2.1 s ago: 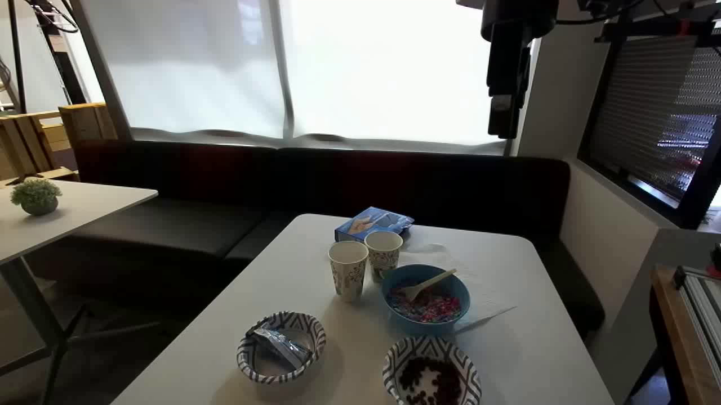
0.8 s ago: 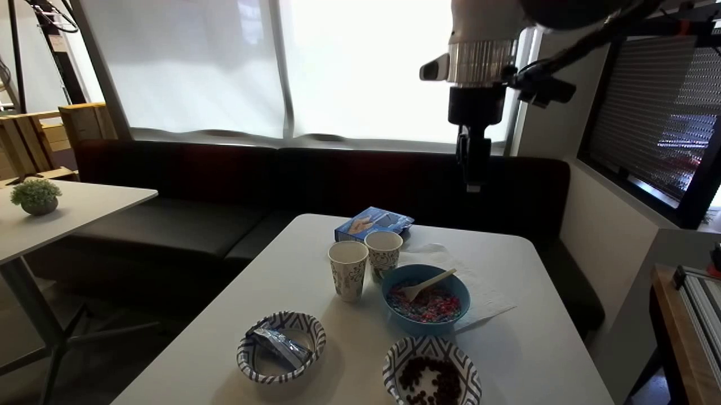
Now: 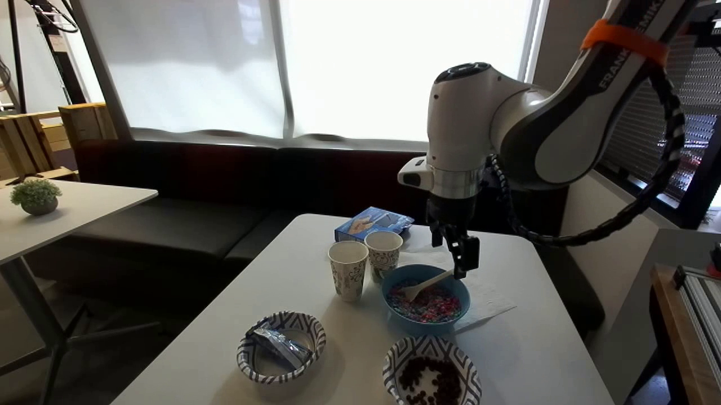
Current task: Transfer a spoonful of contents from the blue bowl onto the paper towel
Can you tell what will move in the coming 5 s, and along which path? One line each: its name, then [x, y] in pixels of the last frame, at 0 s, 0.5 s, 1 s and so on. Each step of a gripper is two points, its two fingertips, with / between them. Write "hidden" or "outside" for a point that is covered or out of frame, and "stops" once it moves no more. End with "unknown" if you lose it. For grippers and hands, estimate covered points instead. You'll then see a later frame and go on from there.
gripper: [436, 245]/[458, 274] [435, 259]/[457, 287] [432, 257]/[454, 285] [429, 265]/[453, 292] [428, 277]/[444, 293] [427, 279]/[438, 290] [429, 282]/[433, 286] [428, 284]/[432, 288] [425, 287]/[429, 290] [421, 293]/[426, 297] [419, 292]/[423, 296]

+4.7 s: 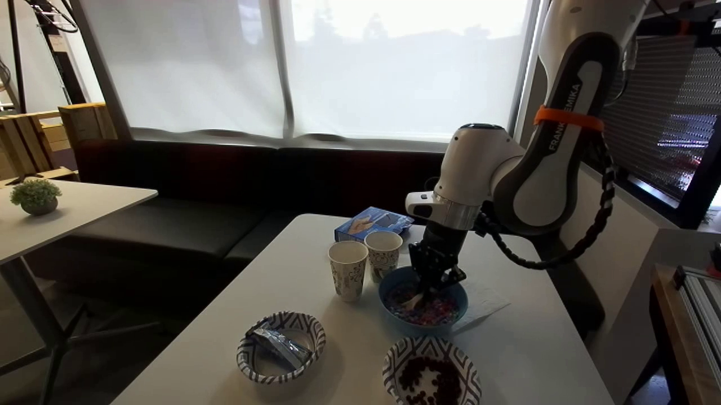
cream plastic spoon: [424, 295] [419, 290] [417, 287] [424, 283] [440, 270] [455, 248] [468, 236] [477, 240] [478, 250] [472, 259] [469, 264]
spoonful of colourful beads: [406, 305] [402, 302] [400, 298] [408, 294] [424, 281] [441, 256] [455, 241] [464, 244] [465, 255] [459, 264] [455, 271]
gripper: [421, 294]/[425, 297] [417, 291]/[421, 294] [417, 284]/[422, 288] [427, 280]/[432, 283] [443, 267]/[448, 270] [461, 246]/[465, 249] [475, 232]/[479, 234] [488, 234]/[491, 237] [489, 247]/[493, 250] [482, 252]/[484, 255] [477, 259]/[480, 262]

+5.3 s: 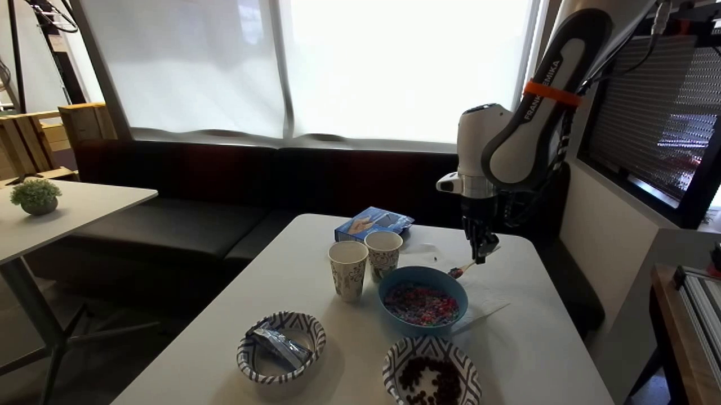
cream plastic spoon: [470, 264] [469, 263] [469, 261] [465, 254] [462, 245] [457, 239] [448, 238] [447, 233] [446, 229] [447, 223] [452, 215]
gripper: [477, 260]/[479, 263] [476, 258]/[479, 261] [478, 254]/[481, 257] [477, 247]/[480, 250] [472, 237]/[475, 240] [460, 230]/[464, 232] [452, 228]/[456, 230] [448, 218]/[452, 220] [445, 216]/[449, 219] [452, 215]/[455, 219] [456, 208]/[458, 211]

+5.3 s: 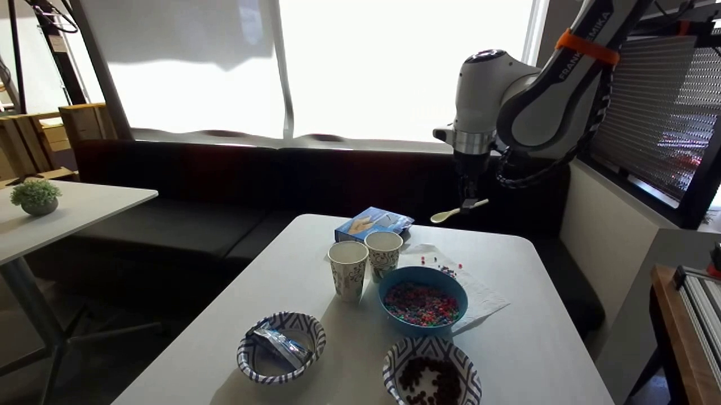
cream plastic spoon: [455, 211] [459, 209] [468, 212] [485, 226] [493, 239] [496, 246] [489, 250] [481, 252] [473, 254] [466, 254] [462, 251]
gripper: [462, 209]/[463, 212] [468, 206]/[469, 209] [475, 211]/[475, 215] [492, 222]/[493, 225] [502, 236]/[504, 239] [501, 242]/[504, 245] [495, 246]/[498, 249] [488, 246]/[491, 250] [480, 249]/[482, 252] [474, 250]/[476, 254] [473, 248]/[475, 251]

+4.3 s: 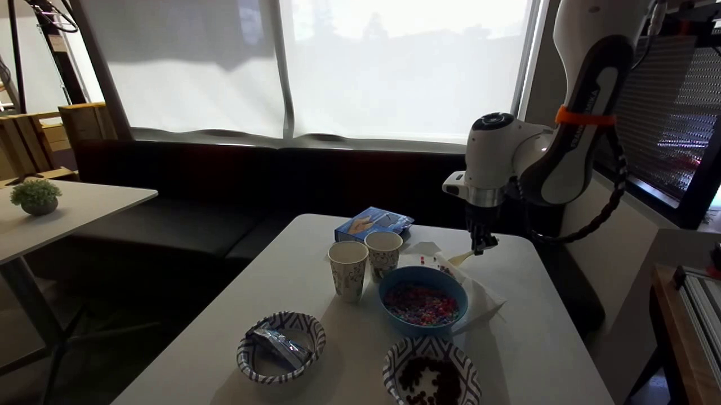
cream plastic spoon: [467, 254] [464, 252] [460, 250] [456, 245] [453, 232] [444, 223] [437, 222] [438, 225] [443, 229] [449, 232] [456, 225]
gripper: [475, 250]/[477, 254] [474, 249]/[476, 252] [468, 245]/[470, 249] [465, 245]/[466, 248] [461, 232]/[463, 235] [451, 214]/[454, 218] [436, 214]/[440, 217] [447, 222]/[451, 225] [457, 225]/[461, 228] [451, 226]/[454, 229] [461, 219]/[464, 223]

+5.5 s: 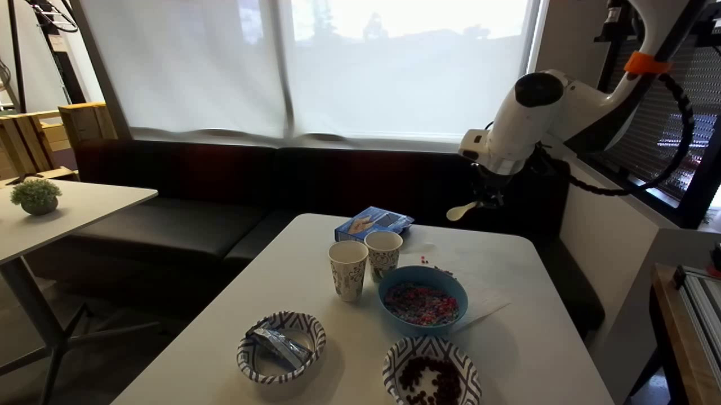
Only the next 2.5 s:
cream plastic spoon: [470, 206] [475, 218] [478, 227] [477, 234] [478, 245] [479, 251]
gripper: [475, 202]/[477, 206] [490, 207]/[491, 210] [484, 231]/[483, 234] [482, 235]/[482, 238] [484, 246]/[484, 249] [484, 245]/[483, 255]

